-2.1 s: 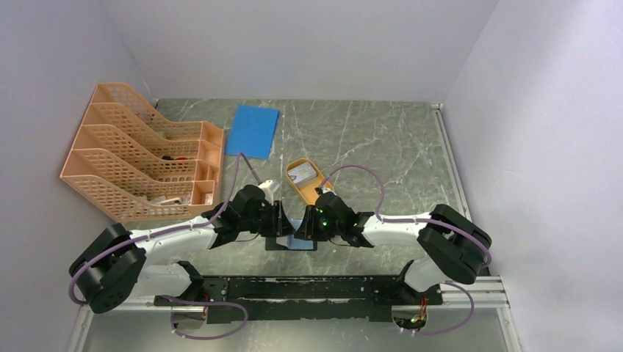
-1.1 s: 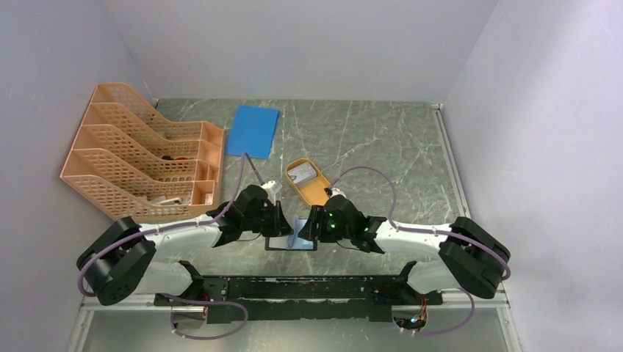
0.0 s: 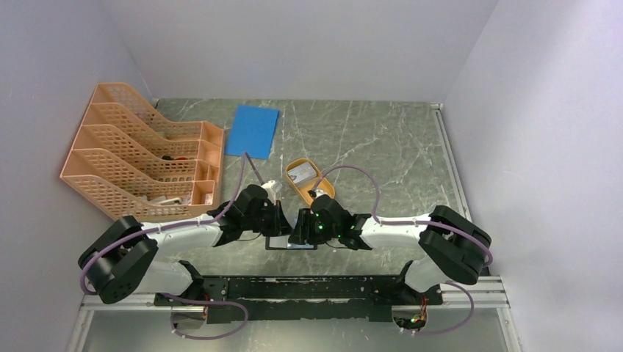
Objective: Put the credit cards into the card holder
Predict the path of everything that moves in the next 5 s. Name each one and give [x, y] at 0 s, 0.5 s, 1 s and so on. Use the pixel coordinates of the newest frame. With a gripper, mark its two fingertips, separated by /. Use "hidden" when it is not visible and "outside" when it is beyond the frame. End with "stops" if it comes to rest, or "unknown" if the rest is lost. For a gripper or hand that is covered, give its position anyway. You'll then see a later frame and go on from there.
robot's left gripper: [293, 231]/[293, 231] [293, 231]/[293, 231] [292, 230]/[292, 230] [284, 231]/[292, 231] [275, 234]/[276, 234] [276, 227]/[278, 227] [283, 221]/[294, 222] [297, 232]/[306, 233] [303, 235]/[306, 235] stops
robot's right gripper: [290, 239]/[299, 239] [294, 238]/[299, 238] [298, 237]/[299, 237] [301, 237]/[301, 237] [302, 235]/[302, 235] [310, 241]/[310, 241] [309, 240]/[310, 240] [308, 239]/[309, 239] stops

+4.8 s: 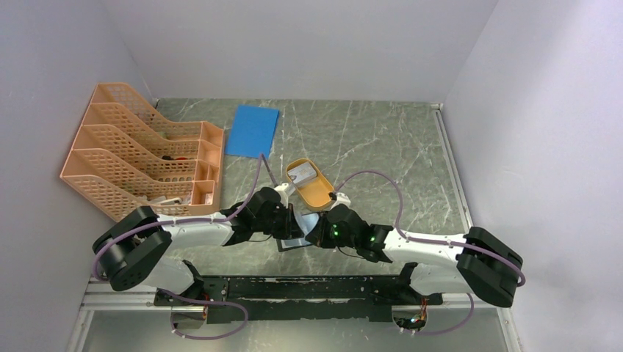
robot's left gripper: [303, 235]/[303, 235] [300, 235]/[300, 235] [298, 234]/[298, 234] [296, 235]/[296, 235] [293, 236]/[293, 236] [292, 237]/[292, 237] [291, 237]/[291, 237] [289, 234]/[289, 234] [280, 228]/[280, 228] [283, 230]/[283, 230] [285, 232]/[285, 232]
robot's right gripper: [306, 237]/[308, 237] [308, 236]/[316, 237] [308, 234]/[317, 235] [319, 229]/[324, 229] [321, 233]/[325, 234] [317, 235]/[324, 235] [309, 235]/[320, 234] [301, 232]/[313, 230] [295, 235]/[303, 233] [291, 235]/[299, 233] [305, 227]/[313, 226]

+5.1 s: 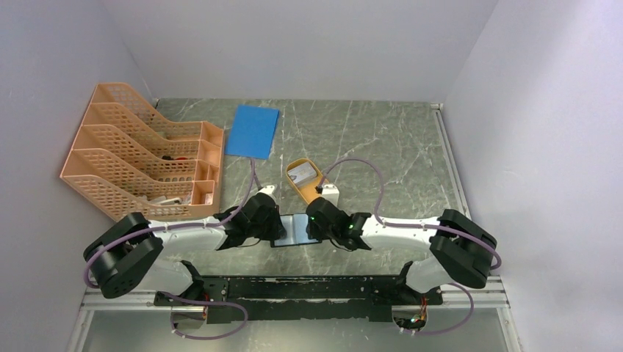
robot's left gripper: [285, 232]/[285, 232] [280, 233]/[280, 233] [272, 210]/[289, 212] [257, 206]/[276, 207] [255, 209]/[274, 210] [255, 210]/[273, 211] [254, 213]/[273, 214] [256, 213]/[275, 216] [258, 206]/[280, 209] [254, 204]/[276, 204] [253, 207]/[275, 207]
robot's right gripper: [307, 229]/[315, 228] [317, 235]/[325, 235] [304, 196]/[326, 198] [321, 177]/[339, 185] [326, 190]/[341, 195] [332, 190]/[340, 192] [334, 177]/[341, 178] [332, 168]/[351, 169] [318, 157]/[341, 163] [301, 165]/[322, 174] [302, 175]/[318, 184]

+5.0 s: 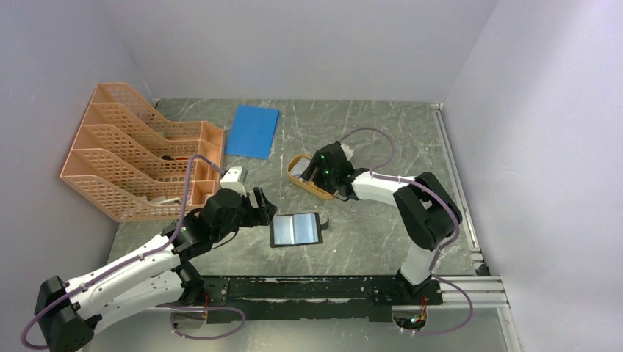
robot's right gripper: [302, 175]/[318, 184] [303, 170]/[316, 179] [304, 170]/[313, 176] [307, 172]/[316, 178] [307, 172]/[316, 178] [309, 173]/[314, 176] [311, 172]/[313, 173] [312, 170]/[312, 170] [311, 167]/[311, 167] [314, 162]/[314, 162] [308, 169]/[308, 169]

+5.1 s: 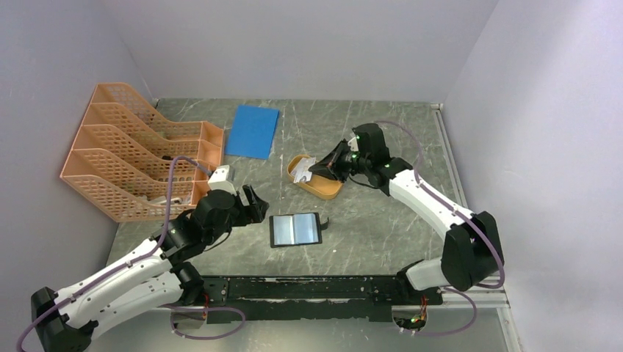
silver credit card: [304, 169] [303, 192] [301, 215] [300, 229] [298, 229] [297, 229] [294, 230] [292, 231] [290, 231] stops
robot's left gripper: [244, 205]/[267, 203] [258, 213]/[279, 214] [263, 225]/[278, 225] [263, 229]/[273, 229] [263, 232]/[269, 232] [265, 232]/[268, 232] stops
robot's right gripper: [310, 170]/[310, 170] [311, 216]/[312, 216] [304, 226]/[304, 226] [303, 228]/[303, 228] [302, 228]/[302, 228] [300, 227]/[300, 227] [297, 228]/[297, 228] [297, 229]/[297, 229] [293, 229]/[293, 229] [288, 229]/[298, 231] [283, 232]/[293, 233]

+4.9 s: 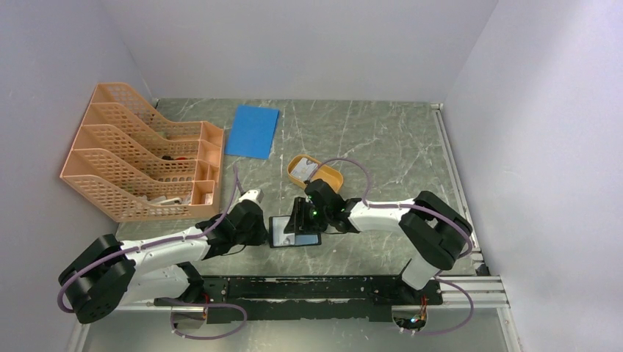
robot's left gripper: [268, 235]/[268, 235] [268, 236]/[268, 236] [266, 235]/[266, 235] [272, 224]/[273, 224] [275, 232]/[276, 232] [277, 225]/[278, 225] [264, 208]/[273, 208] [254, 198]/[272, 199] [255, 206]/[272, 207] stops
robot's right gripper: [285, 231]/[295, 233] [280, 233]/[291, 233] [284, 228]/[297, 228] [296, 220]/[310, 219] [309, 231]/[321, 230] [318, 233]/[324, 233] [309, 210]/[326, 211] [309, 175]/[324, 183] [304, 167]/[317, 176] [305, 172]/[317, 181] [306, 173]/[312, 177]

